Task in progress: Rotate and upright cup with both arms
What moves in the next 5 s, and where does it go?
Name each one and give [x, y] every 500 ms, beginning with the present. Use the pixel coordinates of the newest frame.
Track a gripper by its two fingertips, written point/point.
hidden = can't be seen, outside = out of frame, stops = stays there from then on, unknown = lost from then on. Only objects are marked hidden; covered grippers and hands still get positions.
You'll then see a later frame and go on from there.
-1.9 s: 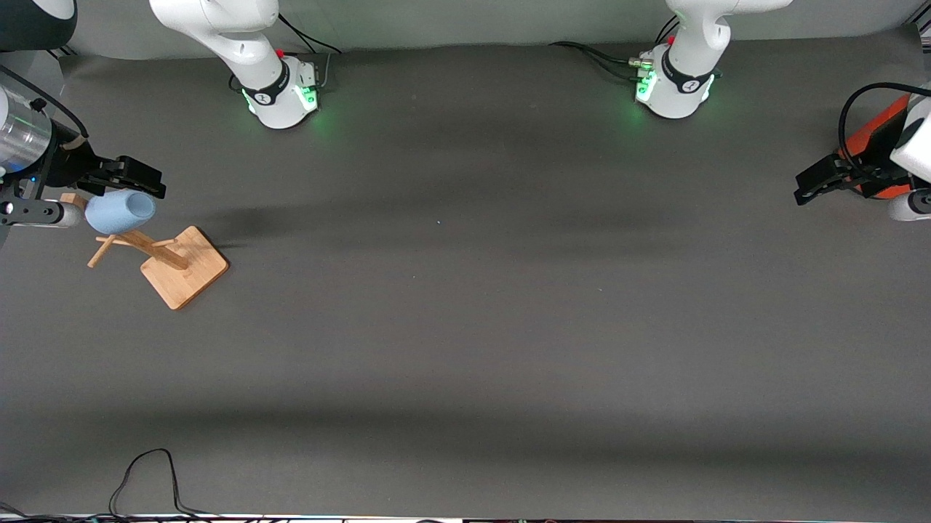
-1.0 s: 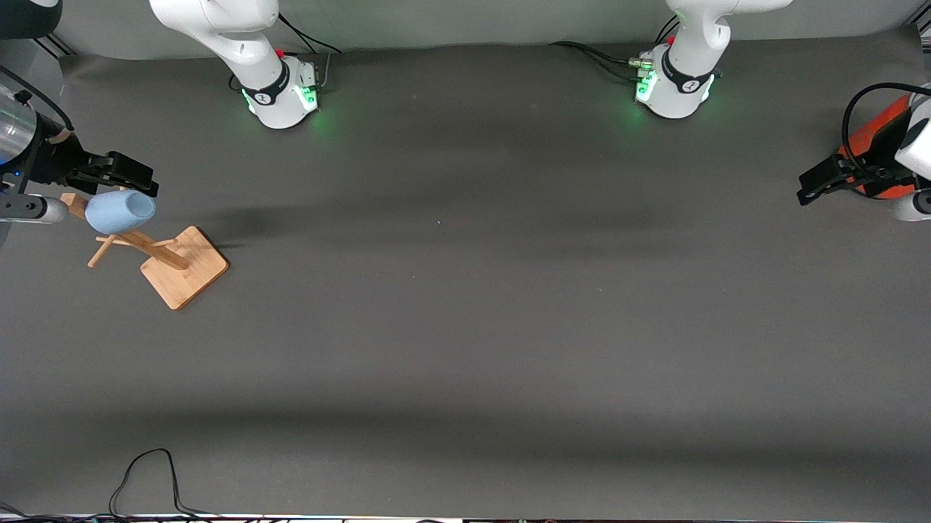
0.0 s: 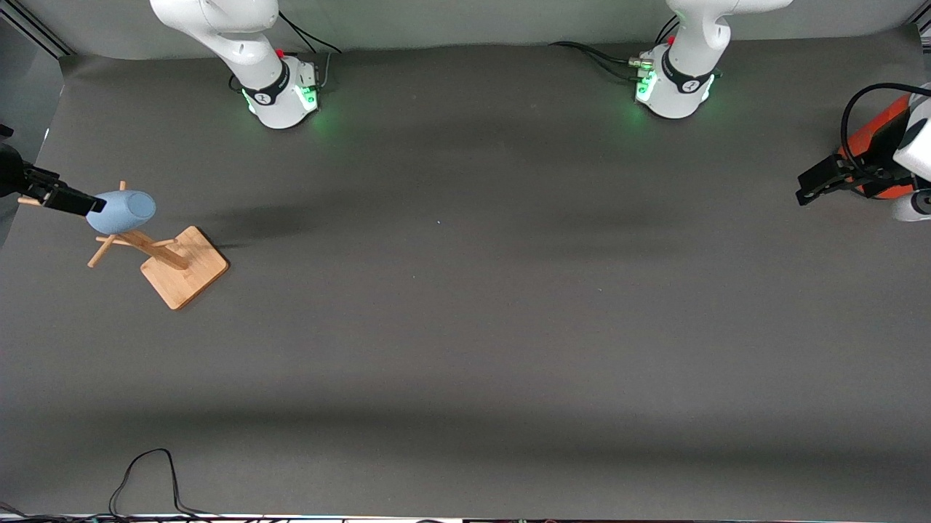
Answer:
light blue cup: [121, 212] [121, 212] [121, 212] [121, 212] [120, 209] [112, 207] [143, 209] [204, 216] [292, 245] [399, 279] [491, 280]
robot's left gripper: [802, 200]/[864, 193] [802, 200]/[863, 193] [801, 200]/[863, 193] [801, 200]/[863, 193] [801, 200]/[863, 193] [801, 200]/[863, 193] [801, 200]/[863, 193] [798, 199]/[859, 193] [793, 196]/[854, 189] [782, 197]/[841, 192] [754, 196]/[811, 192]
robot's right gripper: [59, 181]/[102, 206] [91, 177]/[117, 219] [117, 183]/[137, 226] [129, 182]/[146, 222] [135, 187]/[149, 219] [123, 184]/[136, 218] [155, 184]/[171, 217] [215, 189]/[237, 219] [297, 216]/[324, 239] [401, 254]/[431, 270] [485, 262]/[514, 271]

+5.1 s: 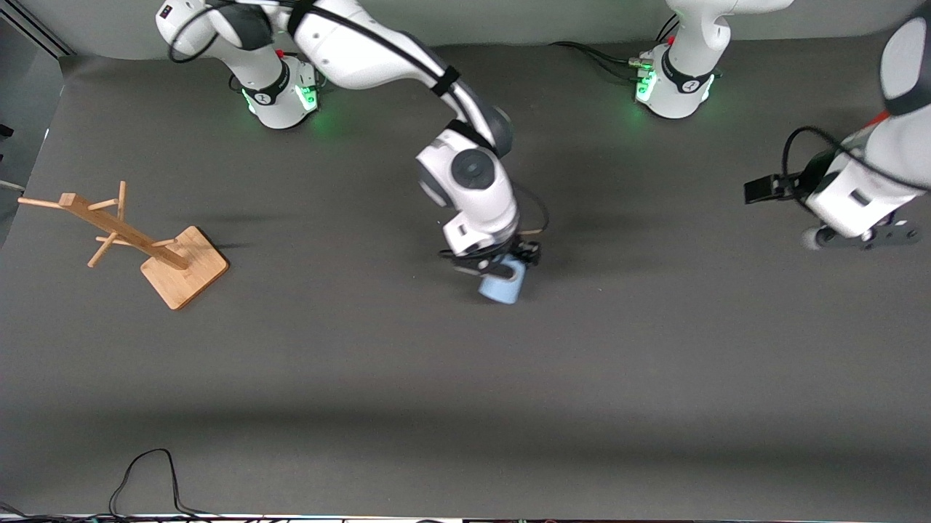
light blue cup: [503, 279] [526, 272] [516, 285] [510, 284] [506, 283] [506, 283] [508, 281] [510, 278] [513, 274] [502, 274] [489, 275]
robot's left gripper: [749, 198]/[805, 195] [699, 239]/[746, 235] [660, 268]/[700, 258] [631, 289]/[670, 277] [560, 311]/[598, 299] [516, 323]/[552, 313] [504, 298]/[539, 290] [530, 283]/[537, 282] [530, 281]/[533, 280] [501, 315]/[505, 315] [499, 292]/[502, 292]
robot's right gripper: [495, 260]/[524, 267] [519, 257]/[546, 261] [494, 274]/[529, 284] [471, 265]/[510, 278] [358, 278]/[400, 290] [204, 269]/[246, 279] [103, 211]/[150, 219] [108, 176]/[153, 180] [119, 179]/[168, 183] [110, 195]/[157, 200] [110, 199]/[157, 203]

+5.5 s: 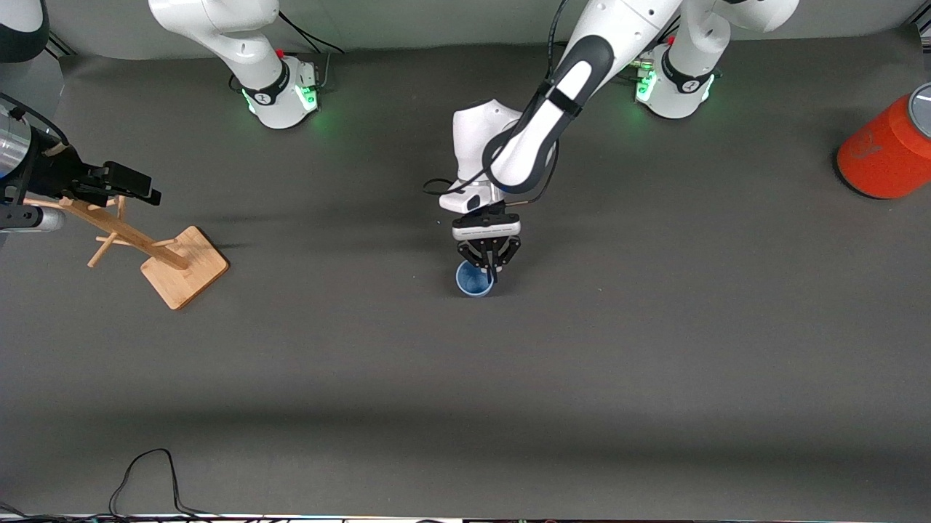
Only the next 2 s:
robot's left gripper: [492, 282]/[495, 281] [482, 282]/[505, 279] [465, 282]/[507, 275] [502, 302]/[551, 296] [656, 275]/[717, 277]
robot's right gripper: [108, 201]/[157, 200] [117, 206]/[167, 203] [127, 241]/[177, 238] [131, 235]/[181, 230] [126, 232]/[176, 228]

